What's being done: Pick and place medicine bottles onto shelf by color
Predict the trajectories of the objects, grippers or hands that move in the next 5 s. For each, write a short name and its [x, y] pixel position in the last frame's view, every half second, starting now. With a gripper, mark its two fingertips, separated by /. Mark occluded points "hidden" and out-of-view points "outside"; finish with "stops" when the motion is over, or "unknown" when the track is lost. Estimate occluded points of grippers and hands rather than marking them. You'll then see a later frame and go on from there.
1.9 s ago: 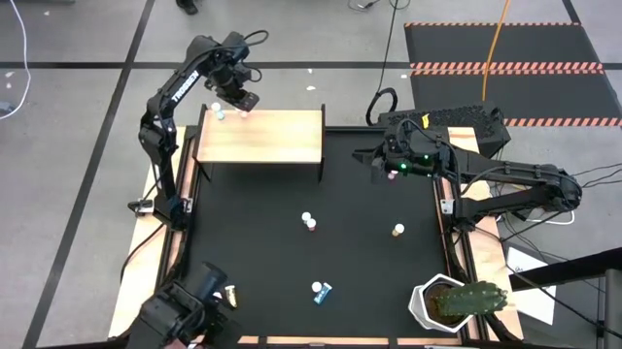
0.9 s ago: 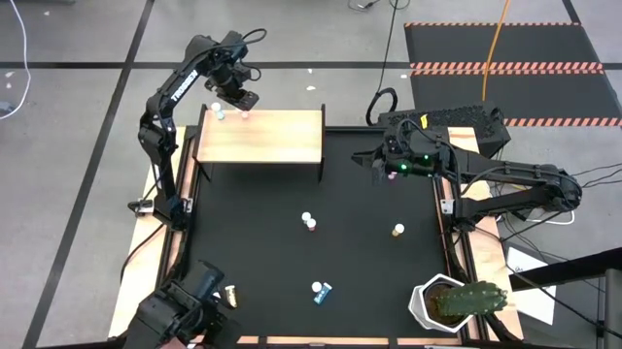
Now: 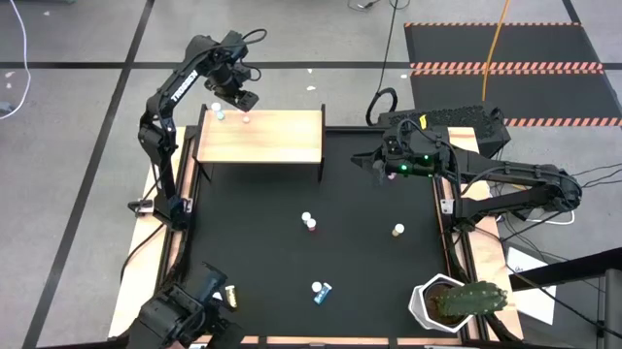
left gripper: [239, 111]/[249, 107] [239, 113]/[249, 108] [239, 114]/[249, 110] [239, 114]/[249, 110] [239, 114]/[249, 110] [239, 114]/[249, 110] [238, 115]/[250, 108] [236, 115]/[253, 106] [235, 115]/[254, 105] [233, 112]/[251, 101] [230, 144]/[249, 132]
right gripper: [351, 160]/[352, 156] [351, 161]/[352, 157] [351, 162]/[352, 158] [351, 162]/[352, 158] [351, 162]/[352, 158] [351, 162]/[352, 158] [351, 162]/[352, 158] [350, 163]/[351, 159] [350, 163]/[351, 159] [350, 163]/[351, 159] [349, 179]/[350, 175]

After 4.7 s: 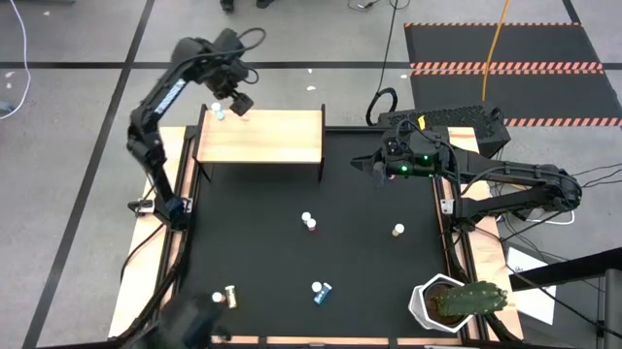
yellow bottle with white cap: [231, 297] [231, 297] [231, 297] [231, 297] [231, 297] [231, 297] [233, 298] [232, 297] [254, 286] [291, 250] [319, 206]
left gripper: [231, 110]/[250, 99] [229, 166]/[249, 154] [227, 223]/[248, 210] [224, 266]/[247, 253] [222, 288]/[244, 278] [222, 294]/[241, 289] [227, 295]/[239, 293] [226, 294]/[238, 292] [248, 282]/[260, 279] [286, 248]/[295, 242] [316, 205]/[322, 194]
right gripper: [350, 163]/[351, 159] [348, 190]/[349, 185] [347, 217]/[346, 211] [341, 234]/[340, 228] [329, 236]/[328, 230] [328, 238]/[328, 232] [328, 238]/[328, 233] [329, 240]/[328, 235] [333, 248]/[330, 241] [329, 246]/[325, 235] [330, 223]/[329, 207]

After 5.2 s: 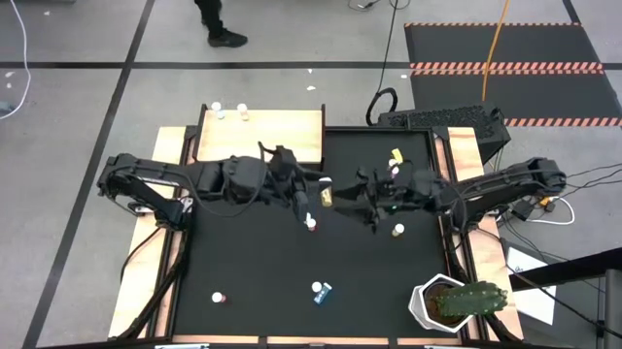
yellow bottle with white cap: [326, 192] [328, 188] [329, 184] [330, 174] [327, 171] [326, 175] [326, 177] [326, 175] [314, 157] hidden hidden
left gripper: [324, 189]/[328, 177] [327, 185]/[329, 174] [329, 181]/[331, 171] [328, 172]/[331, 161] [324, 174]/[328, 162] [322, 182]/[329, 168] [323, 181]/[328, 170] [323, 180]/[328, 169] [312, 161]/[318, 152] [277, 127]/[285, 119] [260, 116]/[269, 109]
right gripper: [334, 209]/[333, 193] [334, 204]/[334, 188] [333, 198]/[335, 183] [328, 190]/[331, 178] [325, 184]/[328, 174] [323, 186]/[328, 178] [324, 188]/[328, 179] [324, 187]/[328, 177] [329, 173]/[335, 161] [338, 152]/[347, 141] [341, 145]/[350, 135]

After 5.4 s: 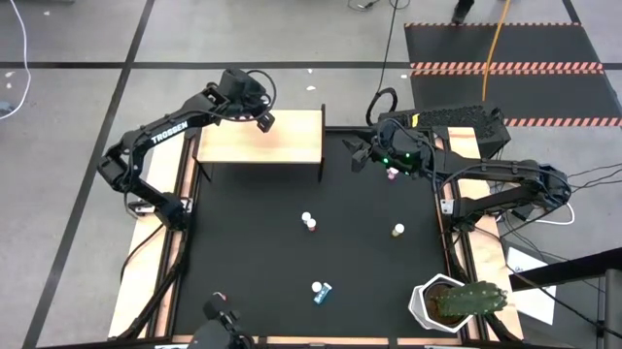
left gripper: [260, 116]/[269, 110] [260, 116]/[269, 110] [260, 117]/[269, 110] [260, 118]/[270, 108] [259, 119]/[271, 107] [257, 119]/[270, 104] [255, 118]/[269, 105] [265, 172]/[275, 160] [273, 232]/[283, 220] [267, 254]/[278, 237] [288, 260]/[293, 241]
right gripper: [342, 142]/[351, 134] [342, 141]/[351, 133] [342, 141]/[351, 133] [342, 141]/[350, 133] [341, 141]/[350, 133] [340, 142]/[350, 133] [337, 154]/[344, 143] [350, 185]/[356, 174] [356, 223]/[360, 210] [354, 259]/[351, 244] [352, 271]/[350, 255]

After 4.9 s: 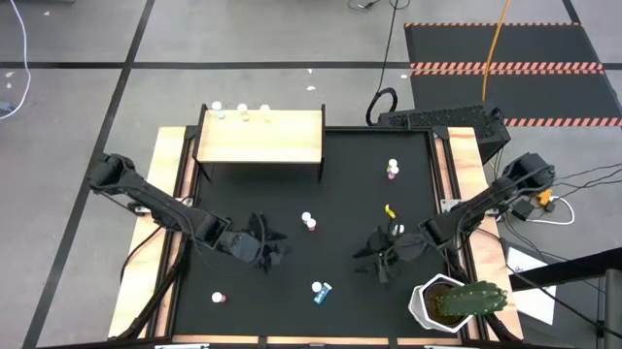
left gripper: [283, 255]/[288, 237] [307, 278]/[314, 260] [317, 295]/[322, 273] [319, 297]/[323, 275] [315, 290]/[319, 269] [310, 282]/[314, 262] [311, 292]/[315, 271] [316, 298]/[320, 278] [317, 294]/[322, 271] [315, 285]/[328, 270] [318, 286]/[328, 275]
right gripper: [355, 270]/[353, 255] [342, 271]/[339, 257] [341, 276]/[340, 260] [334, 280]/[332, 266] [322, 285]/[319, 273] [316, 289]/[312, 279] [317, 291]/[313, 279] [326, 280]/[321, 268] [329, 274]/[325, 263] [334, 267]/[329, 254] [341, 256]/[341, 241]

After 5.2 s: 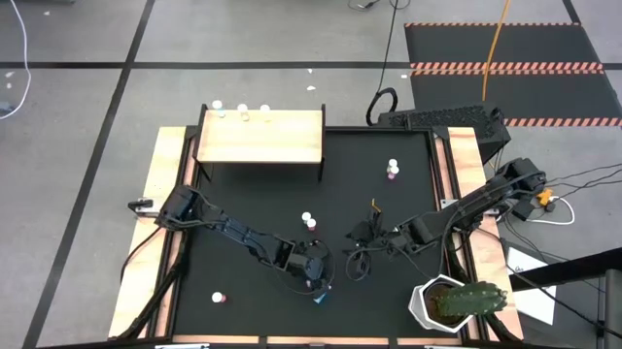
purple bottle with white cap: [324, 281] [321, 252] [319, 224] [320, 202] [325, 192] [330, 183] stops
left gripper: [319, 286]/[328, 277] [319, 255]/[328, 246] [319, 225]/[327, 215] [321, 201]/[328, 192] [327, 189]/[331, 178] [332, 179]/[335, 169] [334, 179]/[337, 167] [333, 184]/[336, 170] stops
right gripper: [343, 251]/[345, 236] [339, 247]/[342, 231] [336, 243]/[338, 227] [333, 233]/[336, 217] [333, 213]/[335, 197] [330, 199]/[333, 184] [326, 194]/[330, 182] stops

